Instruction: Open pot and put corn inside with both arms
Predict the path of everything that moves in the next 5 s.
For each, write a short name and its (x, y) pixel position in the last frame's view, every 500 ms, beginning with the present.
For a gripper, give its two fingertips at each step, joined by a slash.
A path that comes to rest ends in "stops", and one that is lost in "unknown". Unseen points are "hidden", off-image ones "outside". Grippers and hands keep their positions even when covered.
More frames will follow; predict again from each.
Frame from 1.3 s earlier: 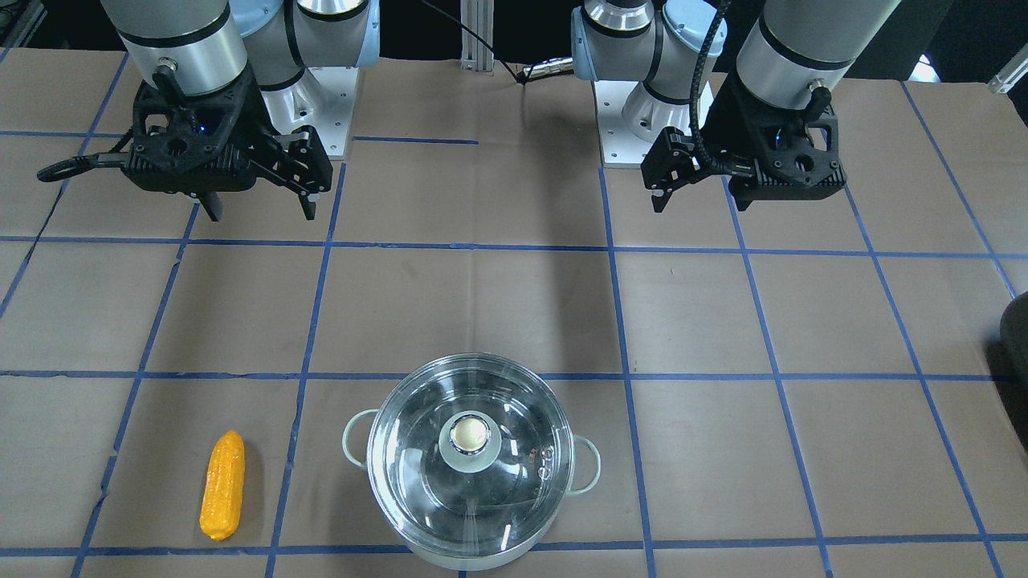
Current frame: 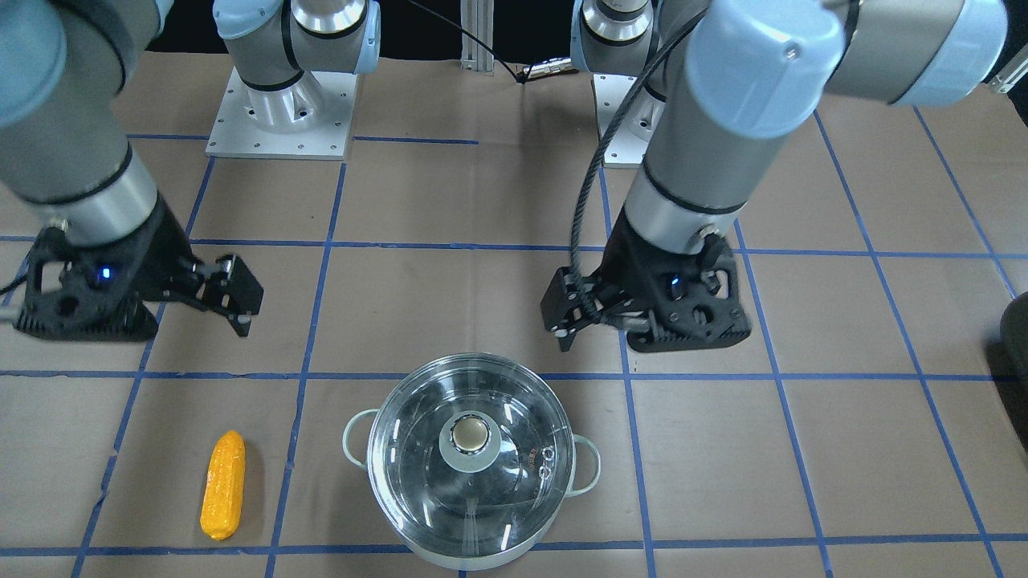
yellow corn cob: (222, 485) (219, 486) (216, 487) (214, 488) (189, 446) (202, 419) (341, 453) (463, 480) stops
glass pot lid: (469, 453) (469, 453) (469, 453) (469, 453) (480, 436) (536, 418) (709, 408) (729, 446) (718, 459) stops
robot's left gripper: (639, 342)/(558, 349) (520, 433)/(442, 442) (511, 435)/(434, 444) (508, 432)/(436, 441) (489, 433)/(449, 438) (589, 380)/(543, 381) (750, 396)/(712, 396) (755, 432)/(723, 432) (755, 444)/(710, 445) (784, 398)/(719, 402) (765, 297)/(687, 296)
robot's right gripper: (243, 337)/(156, 336) (236, 453)/(169, 457) (252, 474)/(199, 478) (232, 477)/(206, 479) (196, 411)/(165, 412) (224, 390)/(192, 390) (389, 437)/(357, 437) (478, 454)/(449, 453) (485, 466)/(458, 466) (487, 464)/(438, 465) (449, 393)/(368, 392)

